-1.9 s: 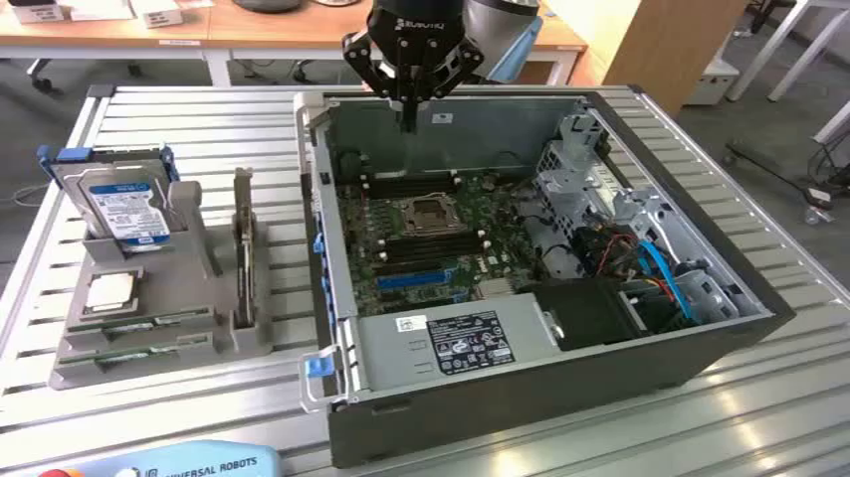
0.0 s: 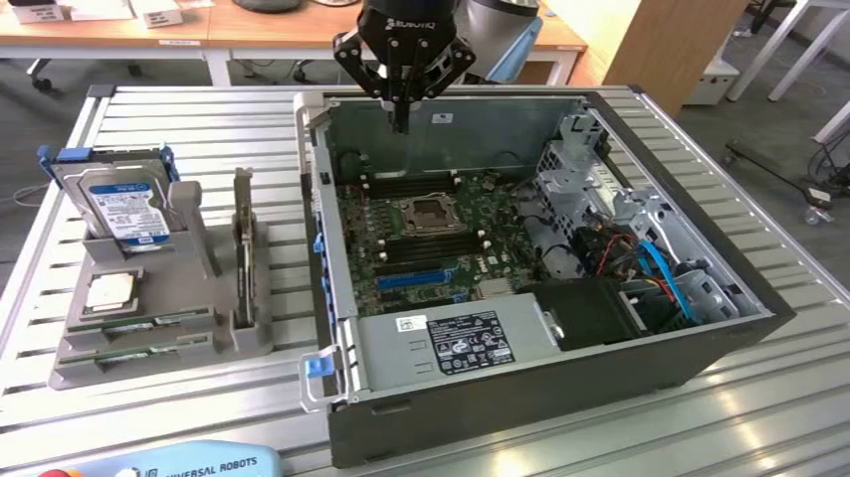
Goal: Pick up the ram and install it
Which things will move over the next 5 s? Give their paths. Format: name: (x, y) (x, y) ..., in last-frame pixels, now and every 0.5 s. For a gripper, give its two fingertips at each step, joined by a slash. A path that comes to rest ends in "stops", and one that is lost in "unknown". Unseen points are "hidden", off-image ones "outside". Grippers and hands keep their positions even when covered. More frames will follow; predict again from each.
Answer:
gripper: (399, 127)/(399, 127) (393, 127)/(393, 127) (387, 127)/(387, 127) (381, 128)/(381, 128) (374, 128)/(373, 128) (366, 128)/(366, 128) (360, 128)/(359, 128) (352, 129)/(352, 129) (344, 129)/(344, 129) (334, 129)/(334, 129) (324, 130)/(323, 130)

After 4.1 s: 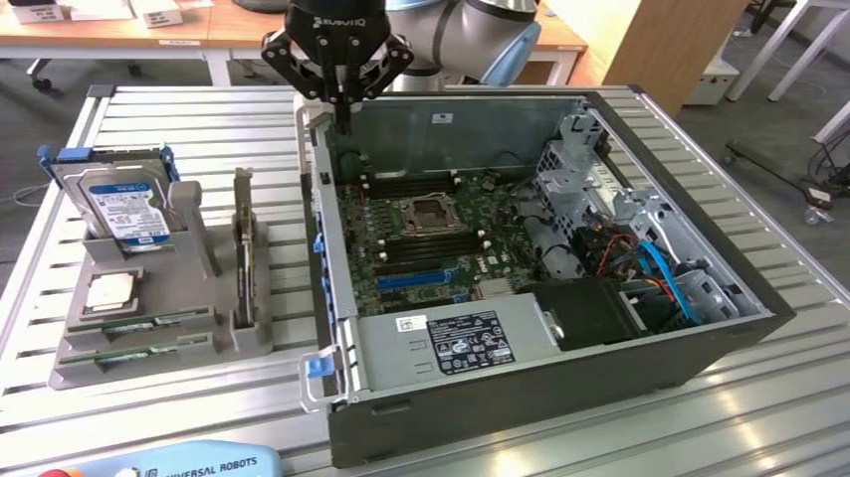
gripper: (342, 129)/(342, 129) (332, 130)/(332, 130) (322, 130)/(321, 130) (312, 130)/(312, 130) (303, 130)/(303, 130) (292, 131)/(291, 131) (281, 131)/(281, 131) (270, 132)/(270, 132) (259, 132)/(259, 132) (248, 132)/(248, 132) (236, 133)/(236, 133)

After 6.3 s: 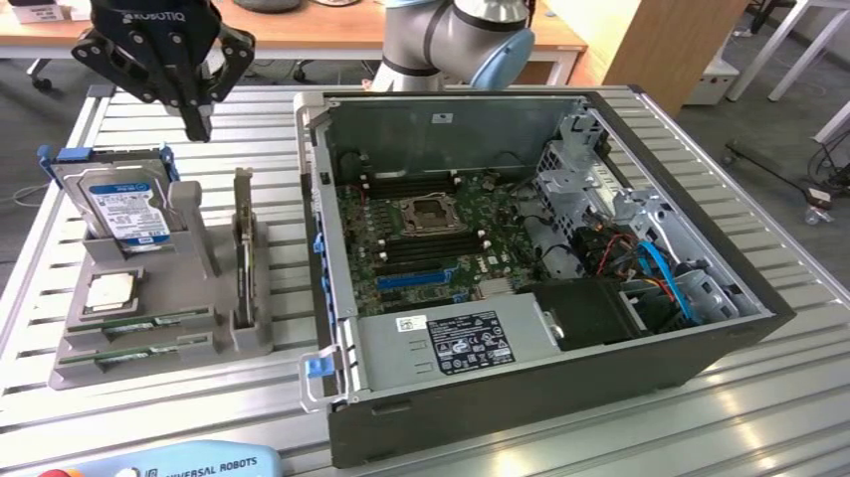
gripper: (204, 134)/(204, 134) (194, 134)/(194, 134) (186, 135)/(186, 135) (177, 136)/(177, 136) (167, 137)/(167, 137) (160, 137)/(160, 137) (160, 137)/(159, 137) (158, 137)/(158, 137) (157, 138)/(157, 138) (150, 138)/(150, 138) (138, 139)/(138, 139)

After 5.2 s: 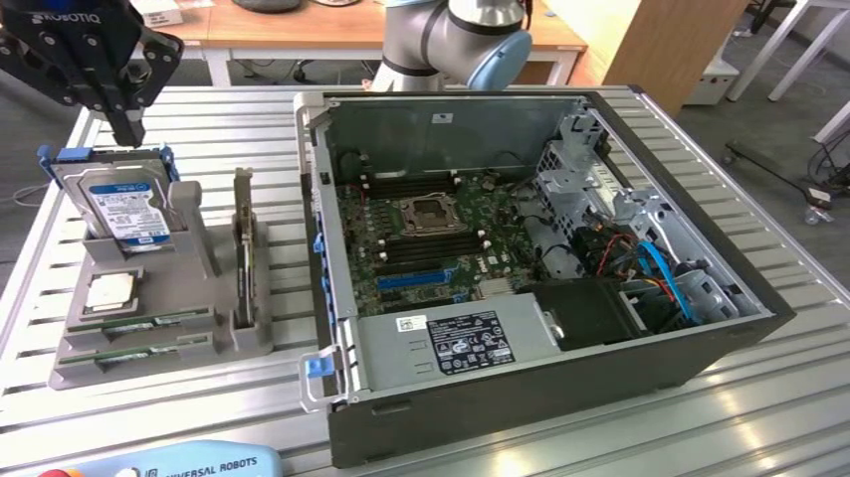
gripper: (135, 139)/(135, 139) (127, 139)/(127, 139) (119, 139)/(119, 139) (116, 139)/(116, 139) (110, 141)/(110, 141) (102, 146)/(102, 146) (100, 152)/(100, 152) (98, 158)/(98, 158) (96, 164)/(96, 164) stops

